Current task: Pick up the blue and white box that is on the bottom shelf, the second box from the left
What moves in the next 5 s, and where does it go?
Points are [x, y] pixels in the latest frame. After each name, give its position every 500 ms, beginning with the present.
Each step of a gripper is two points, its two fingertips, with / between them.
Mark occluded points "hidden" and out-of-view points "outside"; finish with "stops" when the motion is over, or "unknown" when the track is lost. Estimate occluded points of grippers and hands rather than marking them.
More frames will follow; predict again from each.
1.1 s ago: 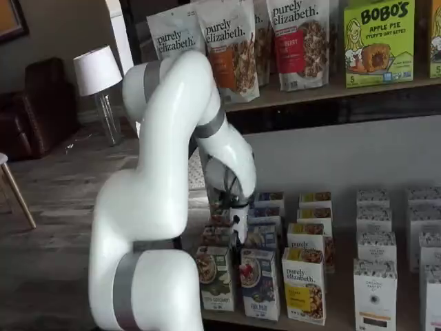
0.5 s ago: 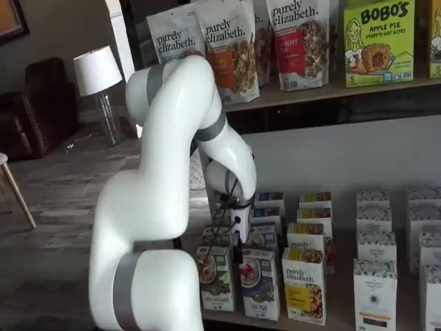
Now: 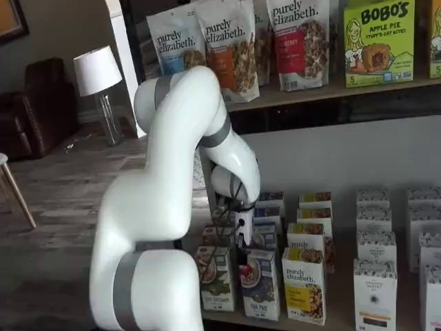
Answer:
blue and white cereal box: [260, 284] [260, 284] [260, 284] [260, 284] [260, 284] [260, 284] [260, 285] [259, 285] [259, 286] [255, 290] [248, 295]
gripper: [243, 262]/[247, 241] [247, 262]/[251, 242] [248, 264]/[253, 245] [249, 268]/[254, 249] [251, 271]/[255, 252] [252, 273]/[256, 253] [252, 272]/[256, 258] [253, 271]/[255, 260] [252, 271]/[254, 261] [248, 274]/[250, 264] [241, 281]/[244, 270]

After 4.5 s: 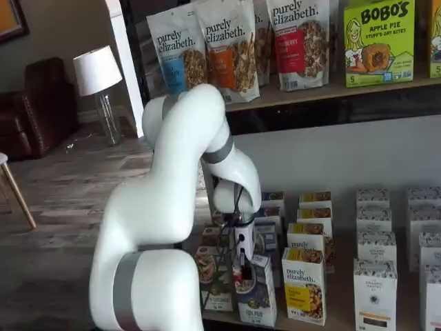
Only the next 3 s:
blue and white cereal box: [255, 290] [248, 295] [241, 297] [233, 286] [233, 269] [229, 253] [225, 245]
gripper: [248, 274]/[250, 264] [241, 281]/[244, 270] [233, 282]/[236, 270] [224, 271]/[228, 258] [223, 251]/[227, 239] [219, 233]/[224, 222] [212, 219]/[217, 208]

